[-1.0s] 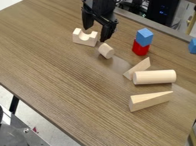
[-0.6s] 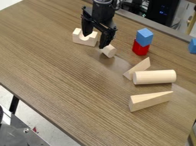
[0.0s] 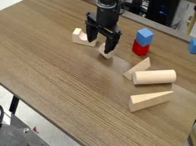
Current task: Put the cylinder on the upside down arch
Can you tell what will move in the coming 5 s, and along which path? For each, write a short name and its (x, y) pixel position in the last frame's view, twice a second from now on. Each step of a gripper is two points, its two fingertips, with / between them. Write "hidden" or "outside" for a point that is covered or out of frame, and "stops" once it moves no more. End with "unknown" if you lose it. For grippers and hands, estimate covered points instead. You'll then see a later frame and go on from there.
short wooden cylinder: (107, 51) (108, 50) (109, 50) (109, 50) (103, 51) (76, 41) (66, 33) (73, 30) (80, 28) (82, 29) (85, 30)
black robot gripper: (91, 42)/(106, 53) (94, 44)/(110, 55) (98, 46)/(112, 55) (101, 47)/(114, 54) (97, 49)/(109, 56) (73, 39)/(81, 48) (65, 33)/(68, 39) (73, 30)/(74, 36) (81, 27)/(81, 34) (83, 28)/(83, 34) (86, 28)/(85, 34)

